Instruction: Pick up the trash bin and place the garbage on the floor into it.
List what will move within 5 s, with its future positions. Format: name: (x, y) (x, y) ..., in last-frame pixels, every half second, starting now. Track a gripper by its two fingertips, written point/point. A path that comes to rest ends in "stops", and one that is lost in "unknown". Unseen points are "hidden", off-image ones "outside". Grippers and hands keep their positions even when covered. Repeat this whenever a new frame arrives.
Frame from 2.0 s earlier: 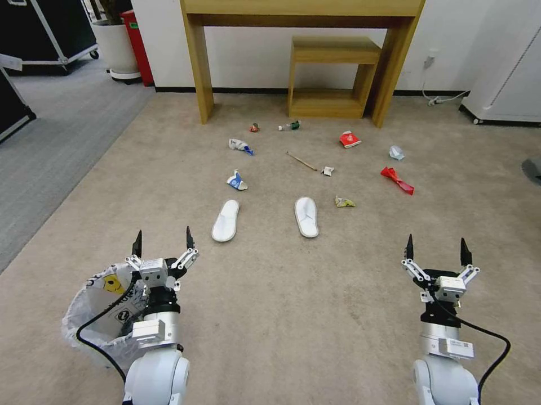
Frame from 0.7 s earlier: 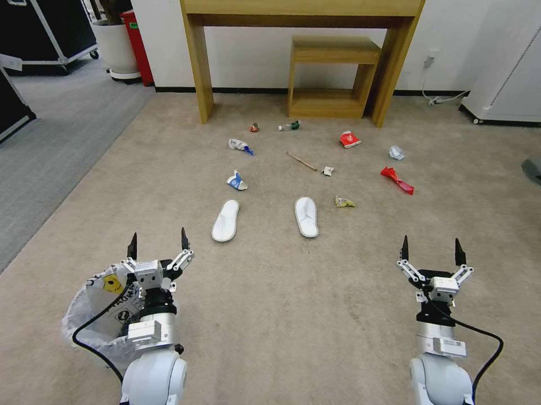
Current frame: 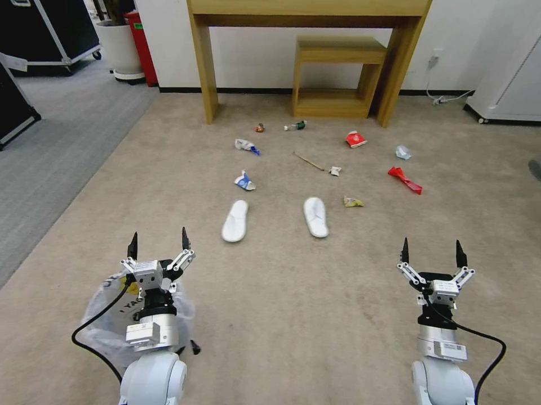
trash bin with plastic liner: (139, 318) (184, 316) (178, 316) (188, 316) (205, 316) stops
white slipper: (316, 217) (342, 217) (338, 217) (344, 217) (353, 217) stops
white slipper: (235, 221) (262, 221) (258, 221) (264, 221) (274, 221) stops
robot's left gripper: (138, 236)/(185, 230) (140, 237)/(185, 231) (139, 238)/(185, 232) (140, 239)/(185, 232) (123, 243)/(169, 234) (134, 265)/(176, 255) (146, 304)/(188, 295) (149, 310)/(189, 300) (151, 308)/(189, 301) (151, 302)/(187, 297) (154, 307)/(187, 303)
robot's right gripper: (460, 244)/(408, 241) (458, 243)/(406, 240) (457, 243)/(405, 241) (453, 242)/(402, 241) (453, 240)/(401, 239) (449, 240)/(399, 240) (459, 240)/(407, 239) (465, 242)/(413, 241) (467, 245)/(414, 244) (462, 246)/(411, 245) (469, 249)/(416, 248)

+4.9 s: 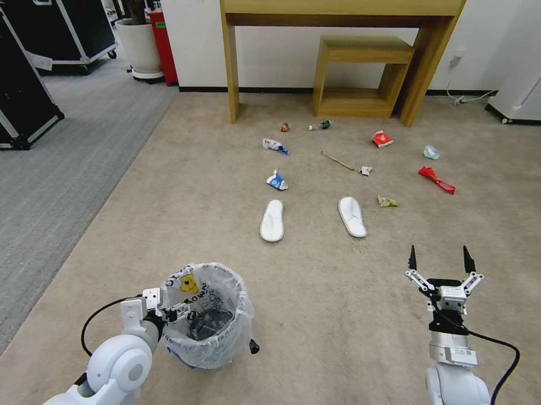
trash bin with plastic liner: (204, 316) (203, 317) (208, 312) (204, 311) (200, 305) (189, 294) (179, 299) (178, 306) (182, 308) (185, 312) (188, 316)
white slipper: (353, 217) (353, 217) (353, 217) (353, 217) (353, 217) (353, 217) (352, 218) (356, 231) (364, 252) (361, 259) (336, 258)
white slipper: (272, 221) (272, 221) (272, 221) (272, 221) (272, 221) (272, 221) (272, 222) (272, 236) (273, 257) (268, 265) (243, 264)
robot's left gripper: (154, 307)/(188, 303) (160, 309)/(177, 306) (168, 309)/(169, 309) (166, 310)/(166, 310) (160, 299)/(160, 298) (145, 284)/(145, 284) (135, 299)/(136, 299) (134, 302)/(134, 302) (139, 302)/(139, 302) (142, 306)/(142, 306) (147, 311)/(147, 311)
robot's right gripper: (468, 249)/(416, 248) (470, 250)/(417, 248) (472, 249)/(418, 247) (477, 250)/(422, 247) (477, 246)/(421, 243) (480, 244)/(424, 240) (456, 250)/(405, 248) (453, 243)/(402, 242) stops

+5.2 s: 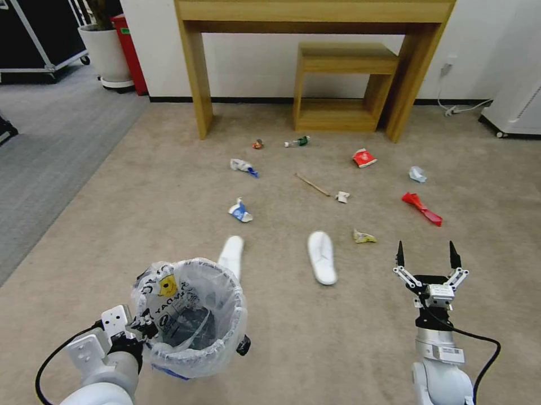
trash bin with plastic liner: (189, 318) (190, 322) (190, 324) (192, 327) (193, 328) (194, 329) (194, 331) (196, 333) stops
white slipper: (322, 257) (317, 257) (332, 257) (337, 257) (358, 257) (385, 258) (396, 263) (400, 278) (420, 324) (436, 362) (435, 360)
white slipper: (229, 263) (224, 263) (238, 263) (244, 263) (265, 263) (294, 264) (304, 269) (303, 285) (308, 333) (313, 371) (313, 369)
robot's left gripper: (148, 312)/(148, 312) (148, 316)/(148, 315) (148, 319)/(149, 319) (150, 321)/(150, 321) (152, 322)/(152, 322) (152, 322)/(152, 322) (153, 325)/(153, 325) (154, 326)/(154, 326) (156, 327)/(157, 327) stops
robot's right gripper: (453, 245)/(403, 244) (451, 244)/(401, 244) (452, 244)/(401, 244) (456, 243)/(403, 243) (455, 244)/(402, 244) (456, 242)/(403, 241) (452, 242)/(399, 243) (455, 242)/(403, 243) (454, 242)/(401, 242) (455, 241)/(402, 241) (490, 251)/(434, 243)

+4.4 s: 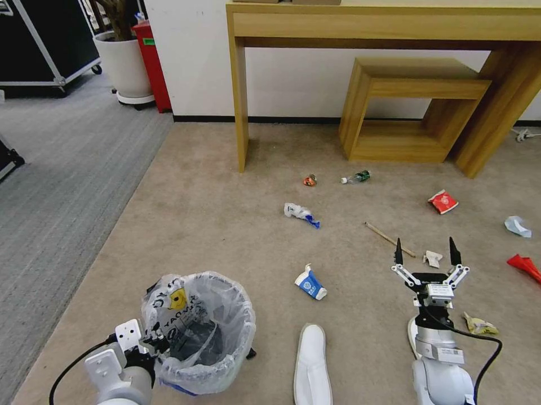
trash bin with plastic liner: (198, 332) (198, 334) (198, 335) (198, 333) (197, 340) (196, 342) (197, 346) (199, 347) (200, 348) (200, 345) (200, 342)
white slipper: (436, 362) (435, 360) (435, 359) (434, 359) (434, 359) (434, 359) (434, 359) (434, 359) (436, 359) (438, 357) (390, 247)
robot's left gripper: (157, 326)/(158, 326) (158, 328)/(158, 328) (156, 328)/(157, 328) (157, 325)/(157, 325) (155, 332)/(155, 331) (154, 333)/(154, 333) (155, 337)/(155, 337) (156, 338)/(156, 338) (157, 339)/(157, 339) (158, 337)/(158, 337) (158, 333)/(158, 333)
robot's right gripper: (453, 241)/(401, 241) (487, 244)/(431, 238) (506, 274)/(453, 265) (469, 273)/(430, 281) (454, 289)/(423, 303) (488, 328)/(449, 329) (456, 344)/(421, 341) (451, 347)/(418, 344) (436, 346)/(422, 345) (432, 339)/(432, 339) (393, 229)/(393, 229)

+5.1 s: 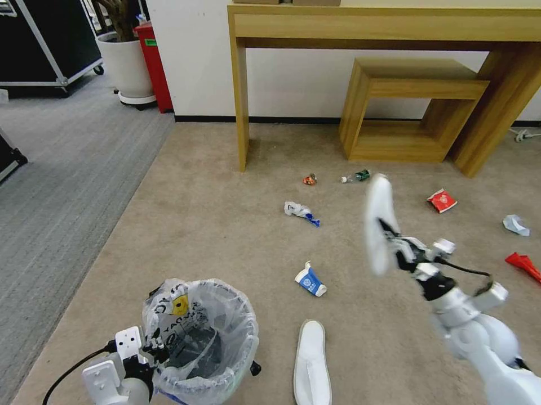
trash bin with plastic liner: (200, 342) (206, 337) (211, 332) (206, 333) (205, 339) (201, 339) (202, 339) (204, 344) (205, 349) stops
white slipper: (380, 224) (286, 235) (192, 246) (178, 275) (205, 330) (195, 330) (196, 330) (197, 337) (198, 341) stops
robot's left gripper: (158, 331)/(158, 331) (175, 311)/(175, 311) (171, 320)/(171, 320) (164, 324)/(164, 324) (161, 332)/(161, 332) (156, 333)/(156, 333) (160, 332)/(161, 332) (160, 338)/(160, 338) (162, 345)/(163, 345) stops
robot's right gripper: (373, 219)/(373, 219) (265, 236)/(265, 236) (177, 237)/(177, 238) (179, 268)/(179, 268) (188, 267)/(181, 280) (274, 192)/(251, 201) (338, 279)/(309, 279) (334, 322)/(303, 322) (336, 354)/(304, 354) (330, 360)/(298, 360) (328, 364)/(296, 364)

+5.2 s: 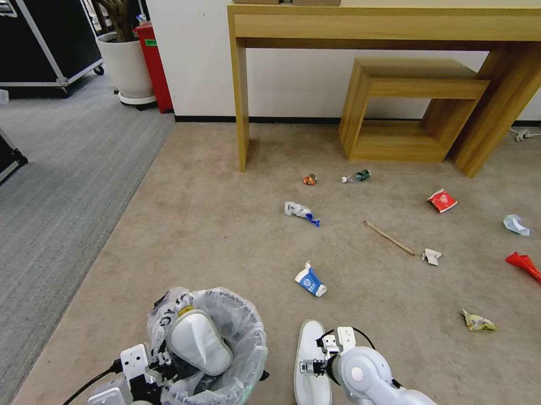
trash bin with plastic liner: (207, 350) (211, 354) (211, 354) (212, 354) (214, 354) (216, 356) stops
white slipper: (200, 343) (203, 345) (204, 345) (205, 345) (205, 346) (208, 348) stops
white slipper: (313, 367) (313, 367) (313, 367) (313, 367) (313, 367) (313, 367) (309, 363) (305, 354) (309, 353) (312, 327) (318, 276)
robot's left gripper: (164, 344)/(164, 344) (168, 347)/(168, 347) (168, 346)/(169, 346) (169, 347)/(169, 347) (171, 348)/(171, 348) (173, 348)/(174, 348) (175, 348)/(175, 348) stops
robot's right gripper: (333, 365)/(301, 365) (333, 369)/(301, 368) (328, 375)/(297, 376) (330, 376)/(298, 377) (327, 376)/(295, 377) (325, 375)/(295, 376) (318, 368)/(298, 368) (310, 363)/(302, 363) (307, 361)/(307, 361) (310, 350)/(310, 350) (316, 277)/(316, 277)

